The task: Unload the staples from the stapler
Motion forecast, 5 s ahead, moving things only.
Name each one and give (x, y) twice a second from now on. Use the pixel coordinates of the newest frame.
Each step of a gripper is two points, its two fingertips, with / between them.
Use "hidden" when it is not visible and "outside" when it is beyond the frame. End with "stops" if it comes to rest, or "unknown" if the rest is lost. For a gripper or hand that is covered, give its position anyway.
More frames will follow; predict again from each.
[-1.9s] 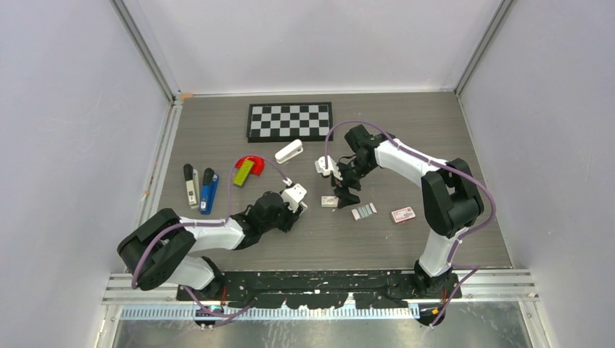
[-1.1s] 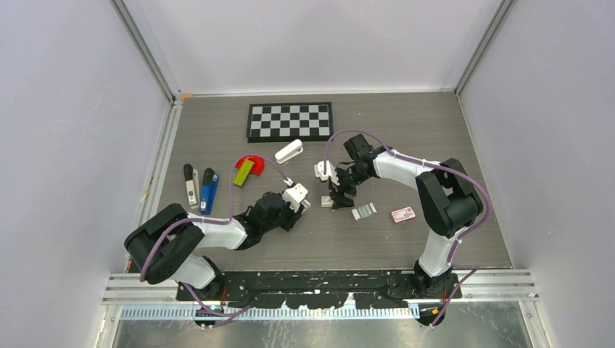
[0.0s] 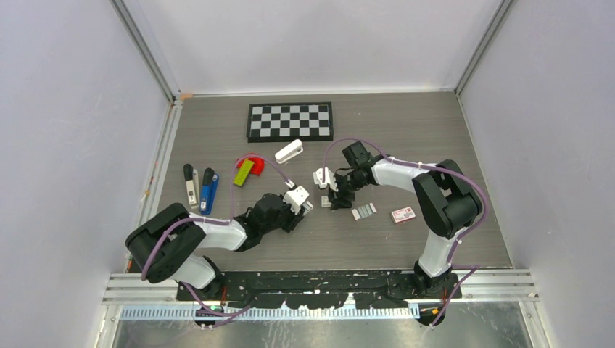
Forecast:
small tray of silver staples: (305, 210) (307, 211) (311, 212) (315, 212) (317, 212) (319, 213) (320, 213) (322, 214) stops
robot's left gripper: (298, 210)/(303, 215) (302, 212)/(306, 217) (305, 213)/(309, 218) (308, 212)/(312, 218) (311, 211)/(315, 217) (313, 212)/(317, 218) (315, 212)/(319, 219) (317, 213)/(320, 219) stops

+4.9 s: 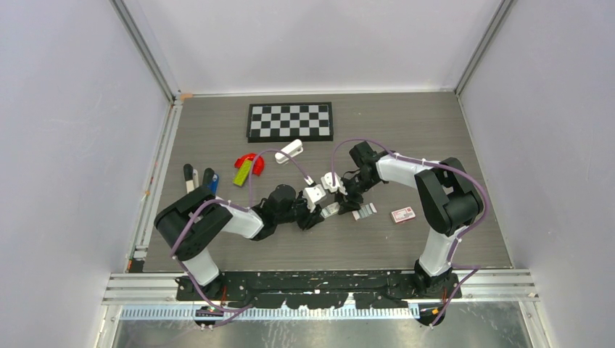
robot's left gripper: (320, 211)/(324, 218) (314, 206)/(325, 221) (301, 192)/(318, 211) (282, 194)/(304, 206) (285, 204)/(305, 212) (288, 208)/(305, 211) (291, 210)/(307, 210) (295, 213)/(309, 211) (294, 217)/(309, 214) (295, 219)/(309, 216) (299, 218)/(311, 215)
robot's right gripper: (338, 214)/(334, 203) (340, 216)/(333, 196) (348, 213)/(340, 190) (351, 206)/(344, 182) (350, 199)/(350, 174) (348, 195)/(353, 173) (347, 192)/(354, 172) (344, 186)/(354, 171) (343, 186)/(354, 173) stops

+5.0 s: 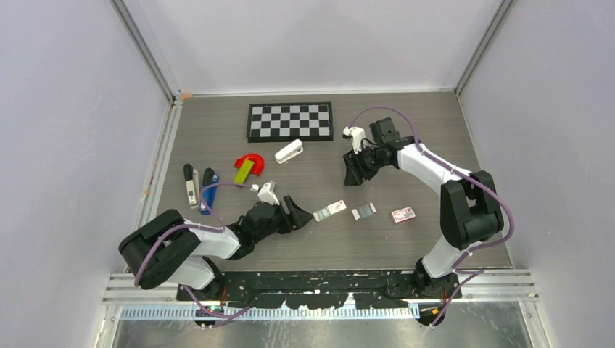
robot's left gripper: (299, 218)/(311, 214) (305, 212)/(313, 209) (303, 213)/(311, 210) (302, 217)/(310, 214) (305, 219)/(311, 217) (310, 217)/(314, 215) stops
robot's right gripper: (346, 184)/(354, 178) (348, 185)/(351, 182) (349, 187)/(352, 185) (349, 189)/(352, 187) (348, 191)/(351, 189) (349, 195)/(352, 192) (350, 198)/(352, 196) stops

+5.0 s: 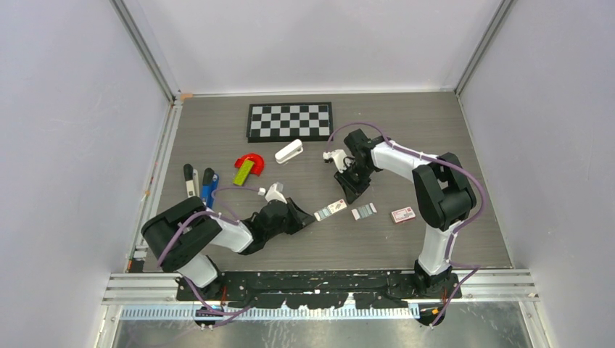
robot's right gripper: (349, 203)/(351, 200) (348, 203)/(351, 201) (346, 205)/(349, 202) (344, 207)/(346, 205) (342, 209)/(344, 206) stops

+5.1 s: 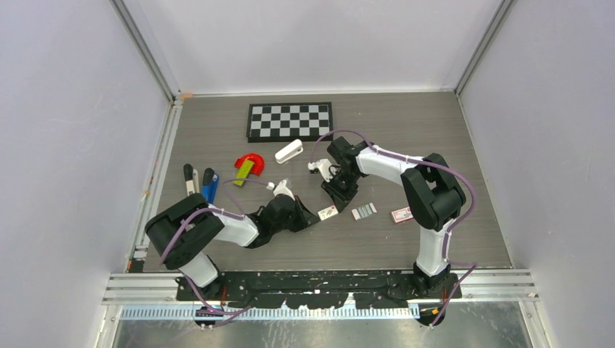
small white staple box sleeve: (329, 212) (330, 211) (330, 211) (330, 211) (330, 211) (330, 211) hidden (332, 204) (346, 169) (349, 162) (350, 162)
robot's left gripper: (318, 218)/(318, 218) (321, 216)/(321, 216) (303, 210)/(312, 210) (275, 200)/(296, 205) (276, 211)/(296, 216) (267, 204)/(289, 209) (259, 205)/(282, 209) (258, 206)/(281, 210) (258, 206)/(281, 210) (256, 200)/(279, 201) (221, 157)/(246, 153)
robot's right gripper: (339, 211)/(341, 208) (340, 210)/(342, 207) (346, 195)/(350, 190) (351, 211)/(350, 186) (349, 217)/(344, 191) (337, 225)/(327, 201) (331, 220)/(324, 204) (332, 210)/(330, 202) (346, 172)/(347, 163) (342, 171)/(350, 153) (344, 184)/(352, 166)

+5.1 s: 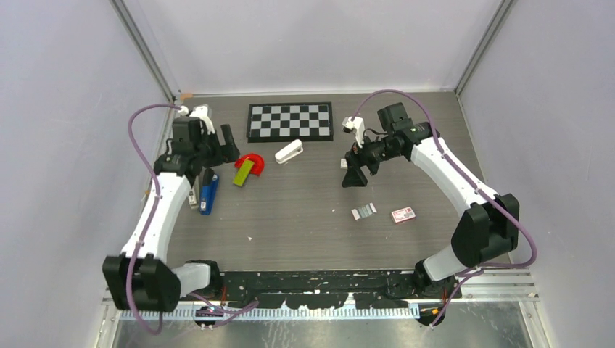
blue stapler: (209, 191) (209, 191) (210, 191) (213, 188) (264, 194) (310, 195) (318, 189) (319, 189) (317, 185) (315, 183) (313, 181)
robot's left gripper: (215, 158)/(239, 153) (203, 170)/(225, 168) (208, 179)/(217, 177) (208, 173)/(215, 172) (269, 186)/(274, 188) (310, 177)/(314, 180) (314, 178)/(316, 179) (312, 173)/(314, 173) (310, 167)/(311, 167) (305, 165)/(306, 164) (261, 155)/(272, 163)
robot's right gripper: (343, 185)/(350, 168) (340, 187)/(346, 172) (339, 188)/(345, 174) (339, 188)/(345, 174) (328, 187)/(334, 179) (332, 176)/(335, 168) (322, 178)/(323, 172) (317, 178)/(318, 175) (314, 174)/(314, 174) stops

